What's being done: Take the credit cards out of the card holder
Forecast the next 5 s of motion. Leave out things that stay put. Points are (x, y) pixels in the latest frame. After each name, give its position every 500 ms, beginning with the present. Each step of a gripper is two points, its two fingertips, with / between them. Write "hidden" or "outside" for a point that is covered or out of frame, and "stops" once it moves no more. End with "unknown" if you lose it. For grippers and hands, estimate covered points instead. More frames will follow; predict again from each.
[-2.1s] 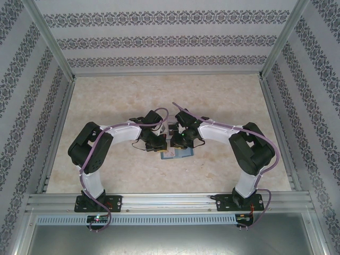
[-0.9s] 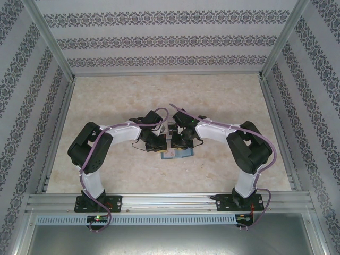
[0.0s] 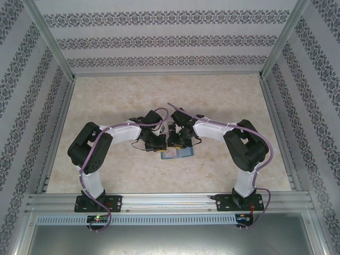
pale pink patterned credit card: (171, 151) (171, 151) (171, 151) (171, 151) (171, 150) (171, 150) (173, 149) (177, 148) (179, 147) stops
robot's right gripper: (170, 146)/(175, 147) (171, 146)/(177, 147) (172, 146)/(177, 147) (171, 148)/(176, 148) (173, 147)/(175, 147) (174, 146)/(174, 146) (179, 146)/(179, 146) (185, 144)/(186, 144) (179, 144)/(180, 144) stops

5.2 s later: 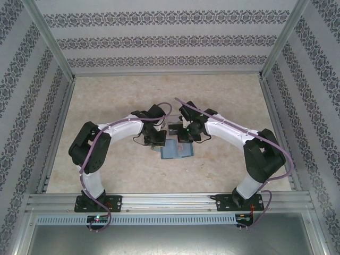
pale pink patterned credit card: (180, 145) (179, 137) (177, 127) (177, 119) stops
robot's left gripper: (163, 146)/(163, 146) (155, 145)/(155, 145) (149, 148)/(149, 148) (147, 146)/(147, 146) (144, 146)/(144, 146) (144, 147)/(144, 147) (143, 146)/(143, 146) (134, 143)/(143, 142) (125, 134)/(143, 133) (102, 127)/(120, 125) (95, 125)/(113, 124)
robot's right gripper: (181, 141)/(181, 141) (181, 137)/(181, 137) (179, 127)/(179, 126) (178, 114)/(178, 114) (178, 115)/(178, 115) (178, 119)/(178, 119) (179, 117)/(179, 114) (184, 122)/(186, 105) (191, 124)/(199, 109) (210, 120)/(228, 114) (220, 115)/(238, 115)

